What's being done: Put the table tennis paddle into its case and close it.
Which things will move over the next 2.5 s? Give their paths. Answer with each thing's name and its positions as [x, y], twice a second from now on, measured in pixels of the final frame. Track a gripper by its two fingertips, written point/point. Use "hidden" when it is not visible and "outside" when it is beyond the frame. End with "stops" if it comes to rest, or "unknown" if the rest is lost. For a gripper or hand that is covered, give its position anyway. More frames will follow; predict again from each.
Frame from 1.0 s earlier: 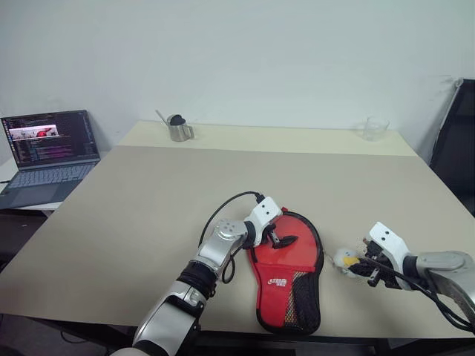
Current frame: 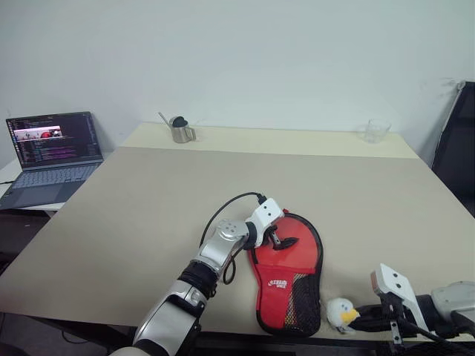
white plush duck zipper charm: [341, 314] [333, 343] [327, 348] [314, 352] [307, 349] [302, 346]
left gripper: [298, 238]/[298, 240] [297, 238]/[298, 240] [297, 238]/[298, 240] [252, 219]/[255, 231] [195, 196]/[201, 220] [166, 185]/[174, 214]
right gripper: [346, 315]/[347, 325] [341, 339]/[342, 354] [332, 334]/[335, 355] [355, 284]/[356, 308] [382, 224]/[376, 249] [393, 196]/[385, 222]

